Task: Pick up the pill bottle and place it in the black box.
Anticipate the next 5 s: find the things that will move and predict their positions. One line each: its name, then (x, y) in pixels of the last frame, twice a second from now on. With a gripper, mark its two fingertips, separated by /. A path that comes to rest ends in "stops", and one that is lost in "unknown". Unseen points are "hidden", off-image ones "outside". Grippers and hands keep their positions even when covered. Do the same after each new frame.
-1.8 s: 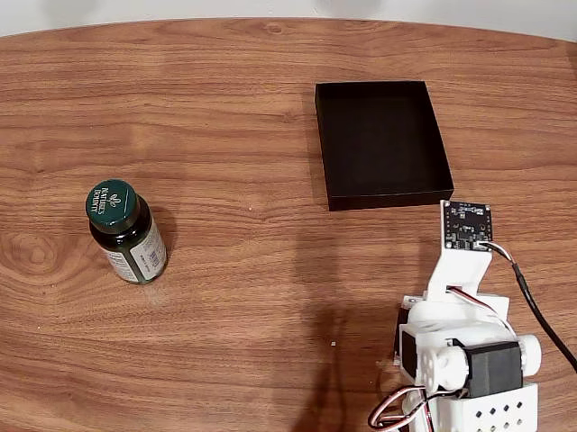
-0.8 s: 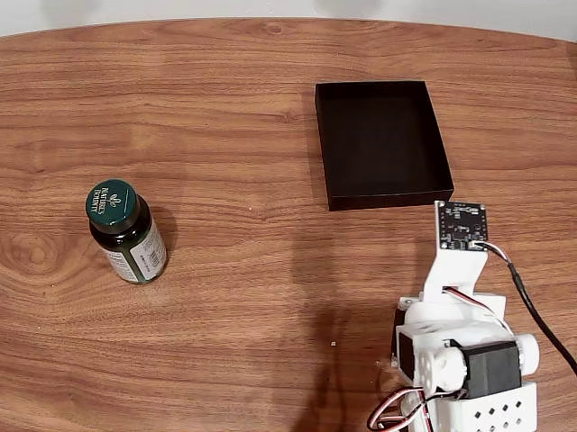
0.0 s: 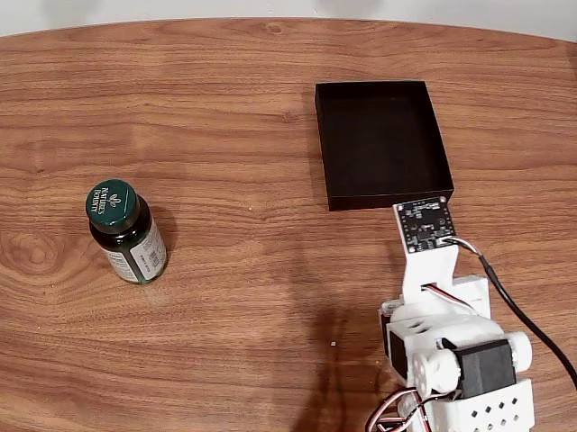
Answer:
gripper: (411, 196)/(410, 200) (366, 172)/(365, 179) (268, 206)/(268, 206) (219, 190)/(218, 197) (169, 198)/(161, 229) (158, 203)/(154, 230) (195, 162)/(192, 189) (217, 141)/(220, 169) (185, 139)/(182, 174) (171, 133)/(167, 164) (138, 136)/(134, 163)

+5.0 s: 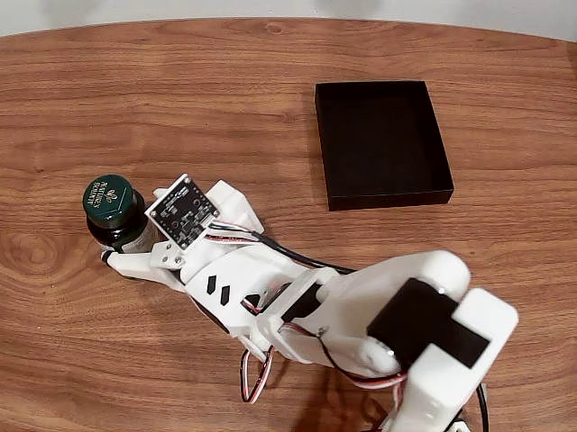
green-capped pill bottle: (124, 226) (121, 222) (119, 219) (113, 214) (103, 196) (134, 158) (164, 120) (228, 81) (300, 63) (362, 60) (398, 68)
gripper: (138, 136)/(134, 163) (133, 146)/(130, 174) (120, 136)/(117, 165) (99, 135)/(98, 163) (96, 134)/(96, 156) (101, 130)/(100, 153) (157, 67)/(149, 91) (258, 12)/(246, 33) outside outside/(411, 7) (441, 38)/(431, 47)

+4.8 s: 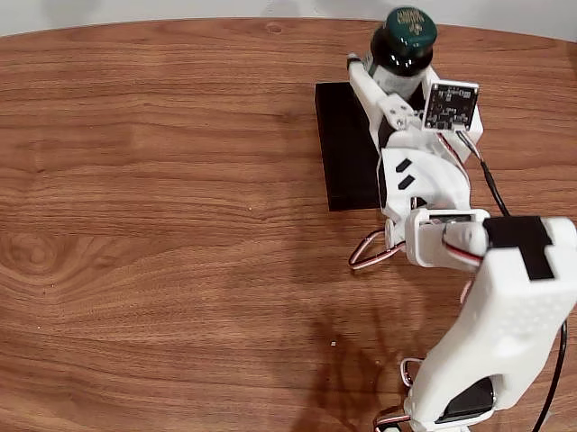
green-capped pill bottle: (399, 58) (395, 85) (387, 96) (384, 99) (381, 98) (381, 101) (379, 105) stops
gripper: (440, 18)/(431, 26) (436, 44)/(425, 53) (430, 52)/(418, 64) (422, 55)/(410, 67) (419, 57)/(409, 70) (420, 59)/(405, 77) (418, 73)/(401, 95) (422, 71)/(404, 94) (429, 74)/(409, 97) (434, 67)/(415, 95) (437, 72)/(420, 105)

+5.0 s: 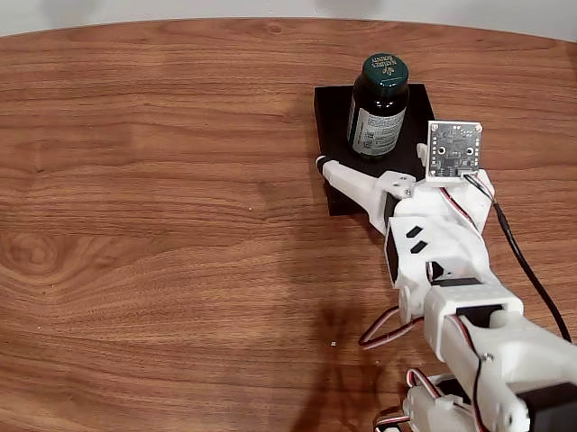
gripper: (437, 72)/(420, 105) (446, 87)/(433, 124) (448, 109)/(444, 147) (458, 168)/(461, 197) (452, 197)/(456, 217) (452, 206)/(453, 213) (453, 211)/(453, 217) (448, 211)/(448, 216) stops

